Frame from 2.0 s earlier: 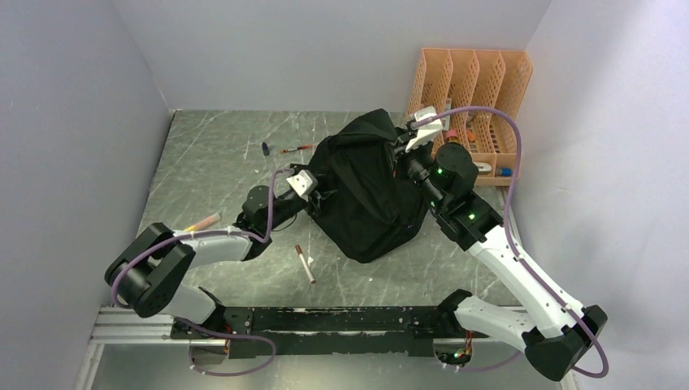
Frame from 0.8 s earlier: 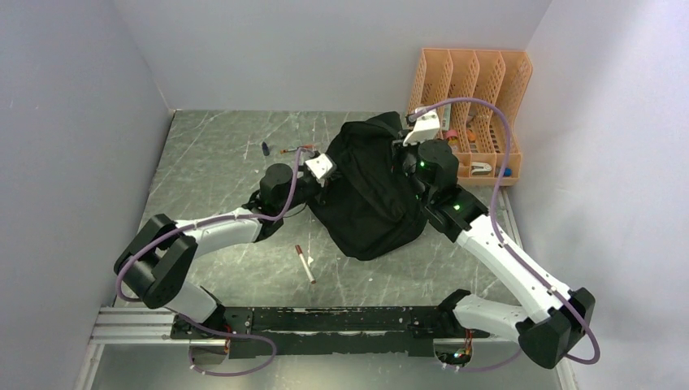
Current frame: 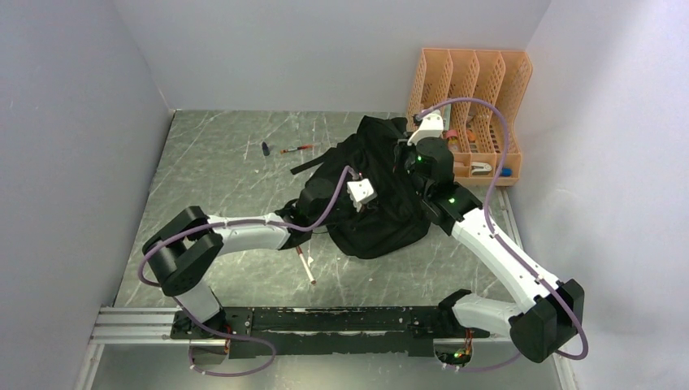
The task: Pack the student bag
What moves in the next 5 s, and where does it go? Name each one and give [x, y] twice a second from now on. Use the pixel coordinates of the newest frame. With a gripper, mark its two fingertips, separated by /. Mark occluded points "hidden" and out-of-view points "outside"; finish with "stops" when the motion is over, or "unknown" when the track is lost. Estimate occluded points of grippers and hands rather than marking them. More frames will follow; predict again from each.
black backpack: [374, 191] [372, 195] [373, 198] [370, 193] [358, 184] [358, 186] [352, 192] [333, 198] stops
robot's left gripper: [378, 209]/[378, 210] [397, 241]/[398, 241] [387, 246]/[390, 262] [315, 189]/[341, 200] [281, 207]/[309, 206] [301, 215]/[320, 210] [298, 200]/[299, 200] [271, 188]/[271, 188] stops
robot's right gripper: [396, 147]/[396, 147] [401, 153]/[402, 153] [404, 156]/[404, 156] [387, 143]/[387, 143] [367, 134]/[368, 134] [374, 138]/[375, 139] [378, 149]/[378, 149] [373, 173]/[378, 172] [396, 172]/[410, 172] [416, 182]/[430, 185] [418, 161]/[431, 165]

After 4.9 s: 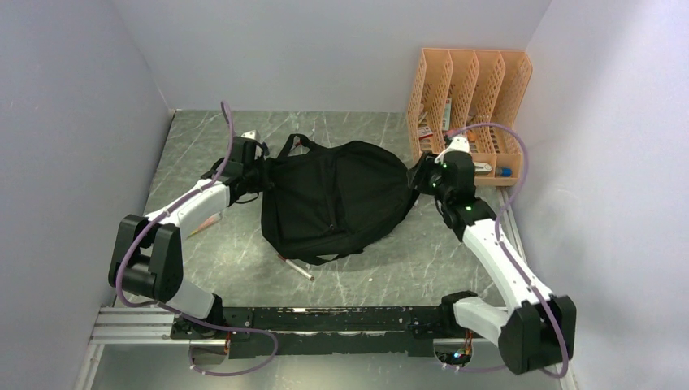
green and white glue stick: hidden hidden [409, 200] hidden hidden hidden [410, 188] [407, 204] [413, 217] [423, 195] [426, 176]
robot's left gripper: [269, 183]/[269, 183] [269, 183]/[269, 183] [270, 183]/[271, 183] [270, 183]/[271, 183] [271, 183]/[271, 183] [271, 183]/[272, 183] [272, 183]/[273, 183] [272, 183]/[273, 183] [274, 182]/[274, 182] [270, 179]/[275, 178] [267, 169]/[277, 167]
robot's right gripper: [409, 171]/[423, 174] [436, 185]/[448, 191] [418, 196]/[431, 201] [394, 197]/[409, 197] [392, 188]/[406, 184] [396, 183]/[409, 177] [398, 183]/[410, 177] [398, 193]/[403, 192] [402, 220]/[413, 222] [406, 224]/[410, 224] [421, 179]/[426, 180]

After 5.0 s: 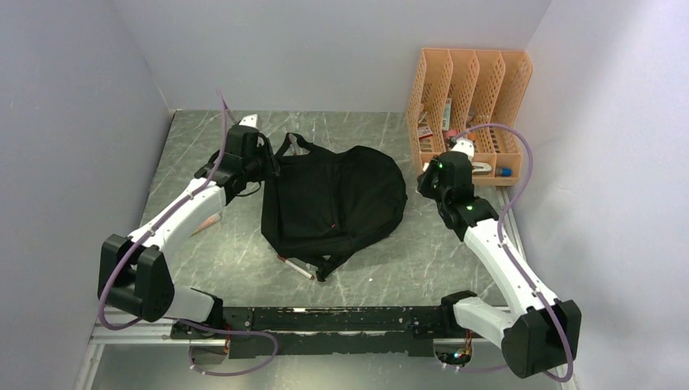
green and white glue stick: [426, 176] [325, 185] [322, 201] [340, 202] [351, 203] [352, 204] [352, 202] [345, 200] [341, 201] hidden hidden
robot's left gripper: [267, 169]/[277, 167] [259, 167]/[269, 165] [259, 174]/[268, 173] [276, 179]/[284, 178] [321, 180]/[337, 182] [324, 189]/[342, 193] [330, 192]/[330, 192] [335, 184]/[335, 184] [336, 182]/[336, 182] [322, 182]/[323, 182] [317, 182]/[317, 182]
robot's right gripper: [420, 178]/[425, 179] [313, 185]/[317, 184] [321, 200]/[325, 199] [349, 201]/[354, 200] [350, 204]/[354, 205] [352, 204]/[355, 205] [352, 204]/[355, 205] [342, 198]/[345, 199] [325, 196]/[327, 197] [310, 201]/[317, 204] [328, 189]/[342, 189]

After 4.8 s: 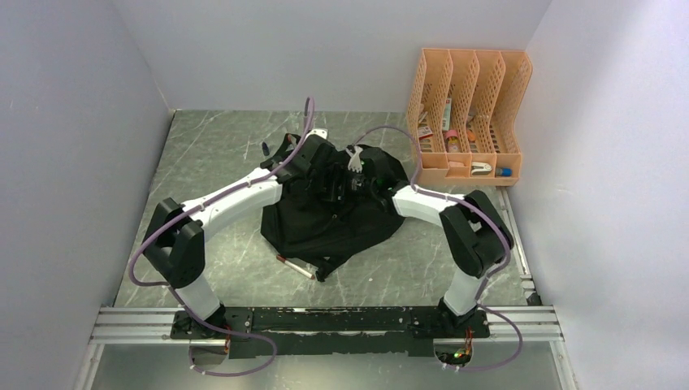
black backpack: [333, 205] [334, 205] [334, 205] [334, 205] [353, 189] [357, 198] stops
robot's left gripper: [315, 183]/[316, 183] [318, 182]/[319, 182] [319, 183]/[320, 183] [324, 177]/[325, 177] [338, 153]/[338, 153] [353, 169]/[353, 170] [346, 174]/[347, 174] [316, 146]/[327, 147] [296, 124]/[307, 123] [282, 133]/[293, 131] [284, 142]/[294, 140]
robot's right gripper: [315, 196]/[326, 198] [358, 173]/[376, 174] [399, 186]/[419, 192] [400, 199]/[400, 199] [419, 176]/[420, 176] [423, 201]/[424, 201] [421, 196]/[431, 200] [424, 187]/[435, 192] [417, 188]/[428, 192] stops

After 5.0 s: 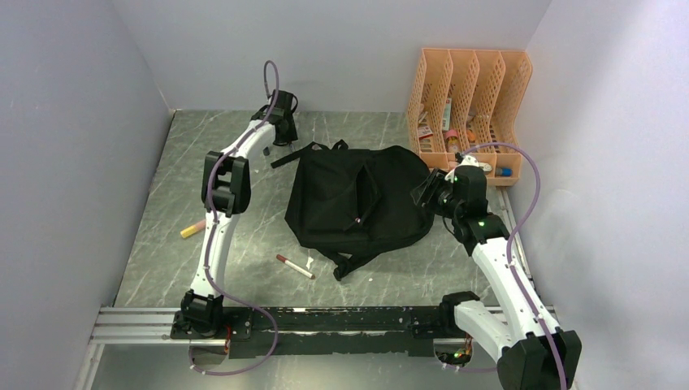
red pen with clear cap: [289, 141] [289, 141] [284, 130] [286, 117] [319, 117] [369, 147] [375, 151] [381, 160] [386, 169] [391, 173] [396, 177]
robot's left gripper: [284, 142]/[293, 140] [288, 141]/[289, 141] [286, 138]/[287, 138] [283, 100]/[284, 100] [329, 119]/[329, 119] [370, 142]/[371, 142] [377, 147]/[377, 147] [378, 152]/[378, 152] [366, 153]/[374, 156] [359, 183]/[374, 189] [353, 182]/[368, 191]
robot's right gripper: [413, 192]/[424, 196] [412, 192]/[424, 196] [411, 193]/[422, 198] [404, 189]/[415, 193] [383, 165]/[390, 166] [365, 164]/[372, 164] [364, 161]/[370, 162] [371, 161]/[371, 161] [381, 170]/[382, 170] [400, 182]/[401, 182] [400, 183]/[401, 184]

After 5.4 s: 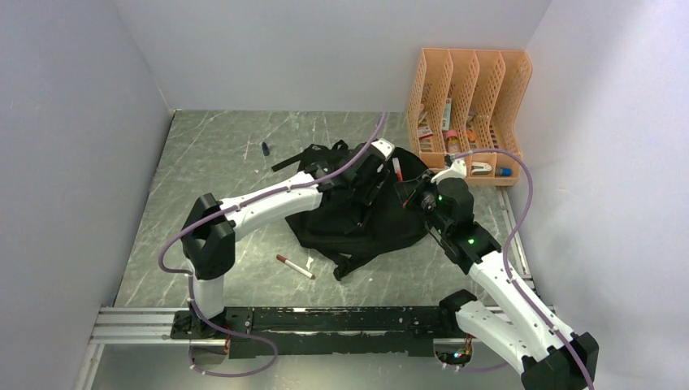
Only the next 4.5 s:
red pen with clear cap: [401, 180] [392, 189] [383, 197] [378, 201] hidden hidden hidden hidden hidden hidden
robot's left gripper: [354, 182]/[371, 193] [355, 188]/[358, 190] [356, 185]/[356, 186] [356, 185]/[357, 185] [356, 185]/[357, 186] [354, 185]/[355, 185] [354, 185]/[355, 185] [345, 174]/[358, 181] [262, 128]/[284, 128] [246, 135]/[267, 133]
robot's right gripper: [398, 184]/[399, 185] [398, 185]/[399, 185] [381, 200]/[382, 201] [366, 198]/[367, 198] [351, 189]/[352, 189] [340, 187]/[346, 188] [354, 179]/[363, 180] [381, 174]/[391, 176] [381, 178]/[391, 180] [380, 185]/[390, 187]

